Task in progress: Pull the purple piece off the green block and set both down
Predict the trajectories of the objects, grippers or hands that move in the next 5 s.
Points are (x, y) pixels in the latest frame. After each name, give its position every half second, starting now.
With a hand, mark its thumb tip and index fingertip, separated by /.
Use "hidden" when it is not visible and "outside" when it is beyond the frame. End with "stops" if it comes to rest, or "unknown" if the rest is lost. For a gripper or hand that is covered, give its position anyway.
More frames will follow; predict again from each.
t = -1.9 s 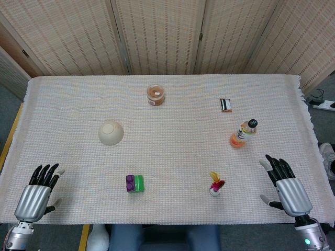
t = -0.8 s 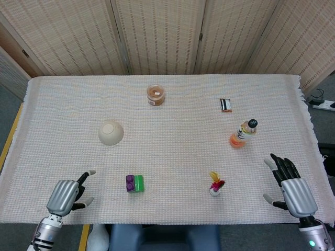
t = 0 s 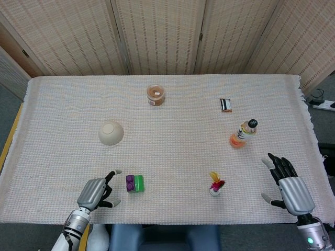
purple toy brick: (130, 183) (130, 183) (130, 183) (131, 184) (129, 184) (127, 184) (122, 178) (121, 170) (122, 161) (122, 158) (125, 156)
green toy block: (137, 184) (137, 184) (137, 184) (138, 184) (137, 184) (135, 183) (130, 177) (129, 169) (132, 161) (133, 158) (136, 157)
left robot hand: (120, 200)/(121, 172) (130, 194)/(129, 167) (131, 195)/(132, 173) (136, 193)/(134, 174) (135, 193)/(133, 175) (133, 193)/(131, 174) (127, 188)/(126, 168) (126, 179)/(126, 159) (129, 171)/(127, 151) (130, 168)/(128, 148) (133, 166)/(131, 145)
right robot hand: (262, 194)/(262, 158) (264, 194)/(264, 158) (264, 194)/(264, 158) (264, 193)/(264, 158) (263, 194)/(263, 158) (259, 195)/(258, 160) (238, 201)/(233, 163) (207, 197)/(198, 156) (182, 181)/(177, 141) (169, 173)/(167, 136) (158, 170)/(156, 135)

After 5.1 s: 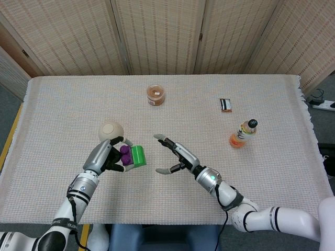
purple toy brick: (126, 155) (128, 154) (133, 155) (133, 155) (130, 149) (123, 147) (115, 149) (116, 153) (114, 155) (116, 162) (119, 163)
green toy block: (137, 156) (139, 155) (144, 156) (145, 155) (148, 154) (152, 148) (177, 139) (206, 144) (214, 150) (212, 155) (212, 156)
left robot hand: (133, 166)/(132, 145) (135, 164)/(133, 143) (140, 166)/(139, 145) (141, 165)/(140, 144) (137, 159)/(136, 138) (130, 157)/(128, 136) (121, 158)/(119, 139) (122, 162)/(121, 143) (119, 164)/(118, 145) (120, 170)/(120, 153) (122, 170)/(121, 150)
right robot hand: (156, 170)/(154, 135) (148, 168)/(146, 134) (143, 167)/(141, 144) (143, 166)/(143, 143) (149, 164)/(150, 142) (154, 159)/(154, 136) (178, 150)/(178, 127) (208, 153)/(206, 133) (218, 159)/(214, 140) (217, 163)/(211, 144) (217, 165)/(211, 142)

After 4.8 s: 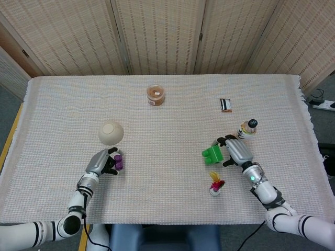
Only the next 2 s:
left robot hand: (122, 170)/(122, 154) (122, 170)/(119, 143) (111, 171)/(108, 138) (81, 180)/(80, 146) (60, 189)/(57, 158)
right robot hand: (217, 163)/(213, 145) (216, 167)/(210, 138) (225, 169)/(218, 134) (255, 179)/(254, 144) (280, 193)/(285, 159)

